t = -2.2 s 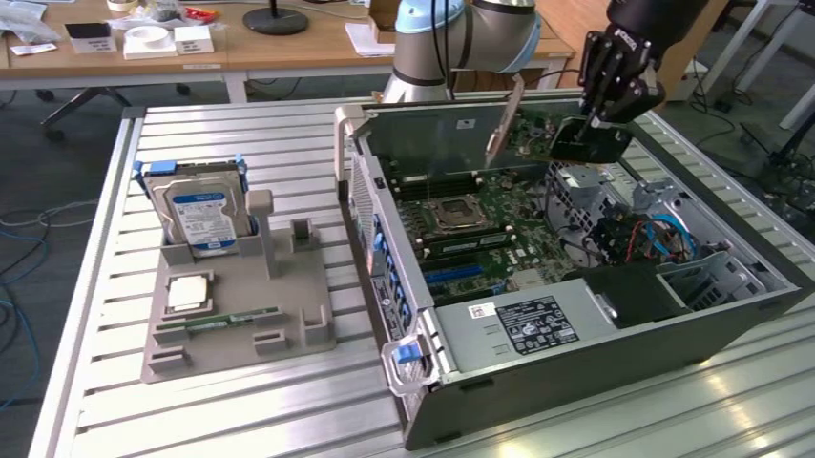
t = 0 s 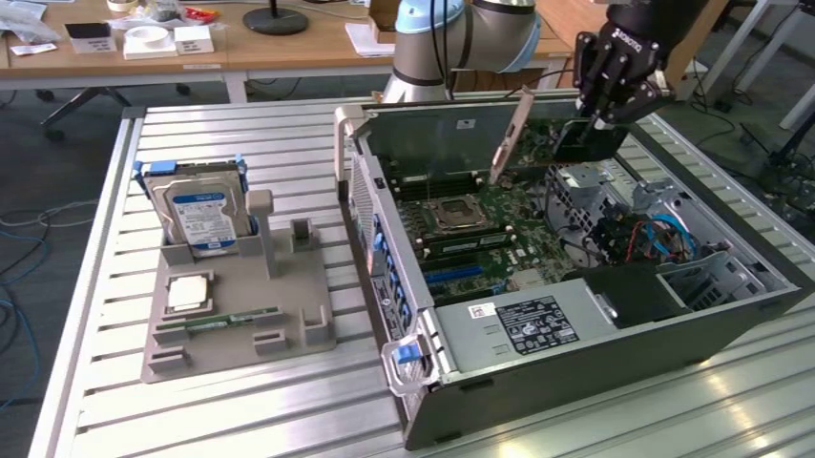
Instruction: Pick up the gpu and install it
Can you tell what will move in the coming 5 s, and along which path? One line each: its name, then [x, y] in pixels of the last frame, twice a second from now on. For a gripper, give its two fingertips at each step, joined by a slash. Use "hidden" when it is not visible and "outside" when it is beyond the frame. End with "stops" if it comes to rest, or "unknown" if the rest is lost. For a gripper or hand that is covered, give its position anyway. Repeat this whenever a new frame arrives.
graphics card with metal bracket: [562, 140] [562, 141] [562, 142] [562, 143] [561, 144] [560, 146] [559, 147] [558, 149] [555, 153] stops

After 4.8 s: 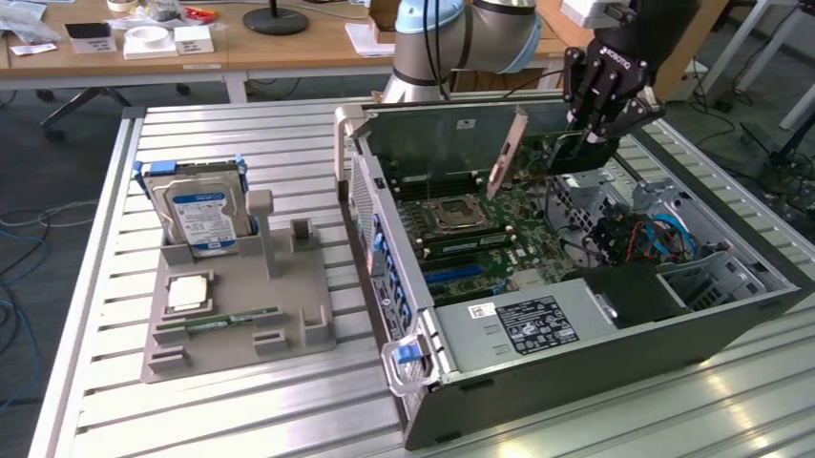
graphics card with metal bracket: [553, 155] [551, 158] [548, 163] [544, 169] [541, 174] [538, 180] [534, 182] [530, 185] [527, 189] stops
gripper: [570, 145]/[579, 154] [569, 148]/[577, 157] [566, 154]/[574, 163] [563, 161]/[570, 170] [560, 166]/[567, 175] [557, 171]/[565, 180] [556, 173]/[563, 182] [550, 176]/[557, 185] [545, 182]/[552, 191] stops

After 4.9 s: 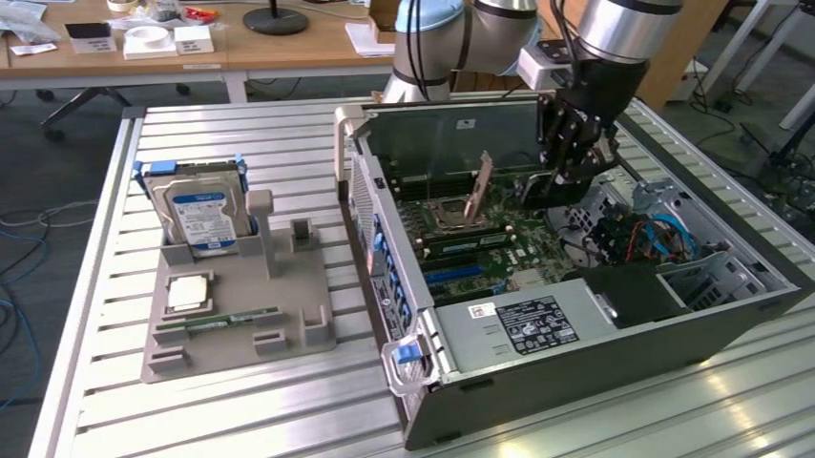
graphics card with metal bracket: [525, 191] [522, 194] [520, 196] [517, 199] [514, 203] [509, 206] [506, 207] stops
gripper: [545, 183]/[551, 192] [542, 187]/[548, 196] [540, 189]/[546, 199] [538, 191]/[544, 200] [533, 195]/[539, 204] [528, 198]/[534, 208] [527, 200]/[532, 209] stops

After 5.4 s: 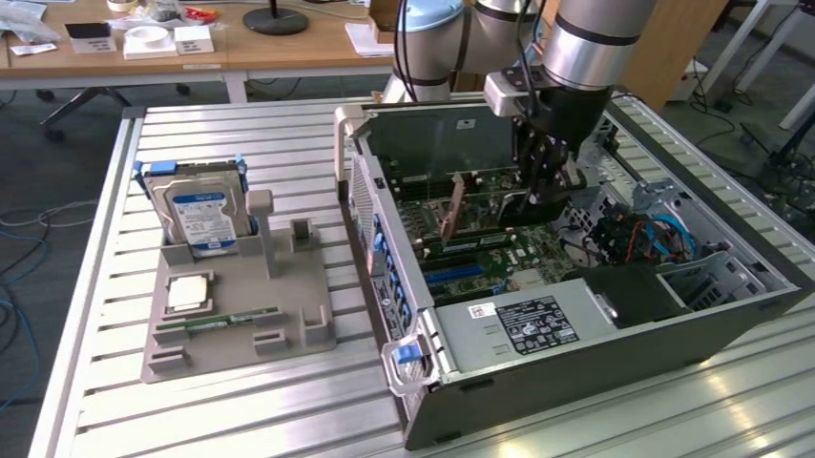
graphics card with metal bracket: [502, 209] [500, 210] [498, 212] [496, 214] [494, 215] [492, 218] [489, 220] [487, 223] [485, 225] stops
gripper: [521, 202]/[526, 211] [521, 202]/[526, 211] [520, 203]/[525, 212] [517, 205]/[522, 214] [511, 207]/[516, 217] [510, 208]/[515, 217] [507, 210]/[512, 220] [502, 213]/[507, 223] [499, 216]/[504, 226] stops

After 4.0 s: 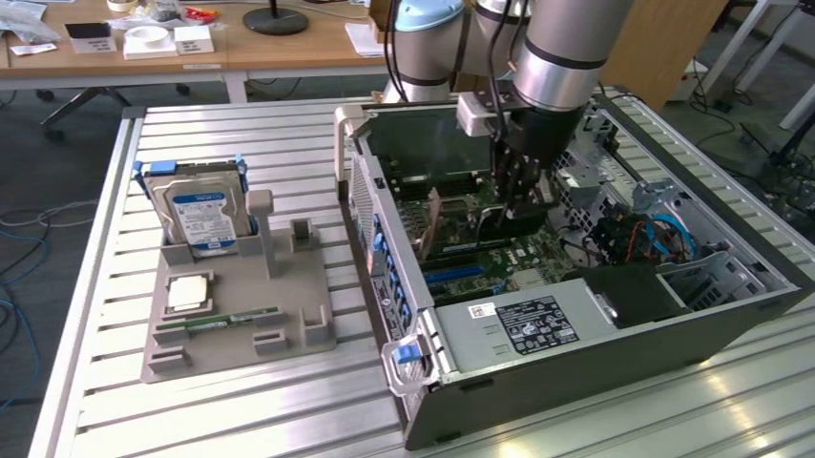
graphics card with metal bracket: [485, 225] [483, 227] [481, 229] [479, 231] [477, 233] [475, 235] [473, 235] stops
gripper: [499, 216]/[504, 226] [498, 219]/[503, 228] [497, 222]/[501, 231] [496, 224]/[501, 234] [492, 225]/[497, 235] [488, 226]/[493, 236] [486, 226]/[490, 236] stops

